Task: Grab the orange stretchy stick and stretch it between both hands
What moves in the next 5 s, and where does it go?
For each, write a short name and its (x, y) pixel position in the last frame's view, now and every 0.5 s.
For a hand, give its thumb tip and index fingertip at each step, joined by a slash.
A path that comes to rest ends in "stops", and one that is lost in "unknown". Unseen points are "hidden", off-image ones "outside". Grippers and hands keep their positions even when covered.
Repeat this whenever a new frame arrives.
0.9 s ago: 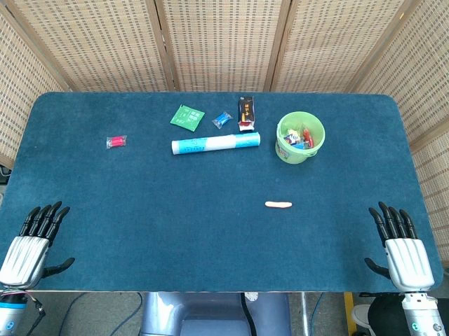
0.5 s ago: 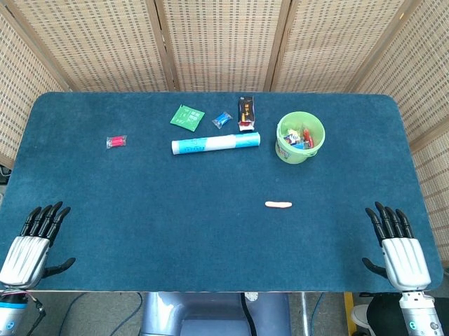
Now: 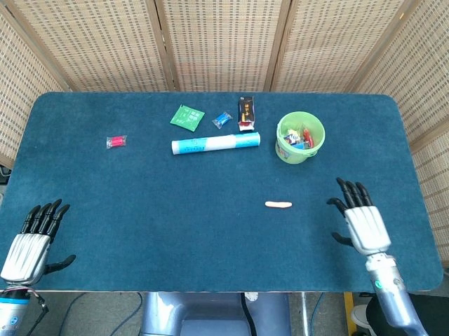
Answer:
orange stretchy stick: (279, 204) (279, 204) (279, 204) (279, 204) (279, 204) (280, 204) (256, 202) (221, 200) (191, 202) stops
left hand: (75, 256)/(69, 205) (76, 252)/(71, 202) (78, 250)/(72, 200) (77, 250)/(72, 201) (77, 251)/(72, 201) (77, 251)/(72, 201) (80, 236)/(82, 188) (98, 219)/(108, 178) (141, 208)/(152, 184) (170, 211)/(181, 192) (184, 207)/(192, 194)
right hand: (333, 234)/(328, 203) (290, 214)/(286, 197) (285, 212)/(282, 199) (284, 209)/(281, 200) (284, 209)/(281, 200) (285, 208)/(282, 200) (261, 205)/(258, 197) (226, 204)/(224, 195) (196, 206)/(194, 198) stops

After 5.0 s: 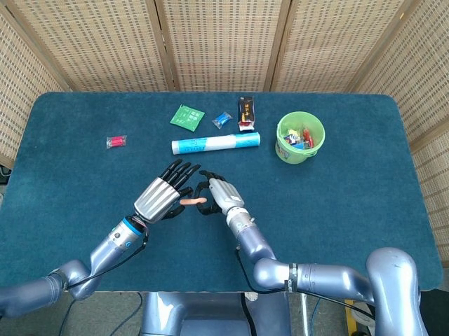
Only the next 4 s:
orange stretchy stick: (193, 201) (195, 202) (197, 202) (199, 201) (201, 200) (202, 197) (202, 190) (147, 173) (106, 160)
left hand: (184, 207)/(192, 194) (187, 206)/(194, 195) (190, 206)/(196, 196) (192, 205)/(197, 197) (194, 203)/(197, 197) (190, 199)/(193, 193) (176, 190)/(179, 185) (131, 171)/(132, 165) (100, 159)/(100, 152)
right hand: (198, 205)/(196, 197) (200, 204)/(198, 197) (202, 204)/(200, 197) (204, 204)/(202, 196) (206, 203)/(204, 196) (211, 200)/(210, 193) (222, 197)/(221, 190) (241, 194)/(241, 187) (254, 193)/(254, 186)

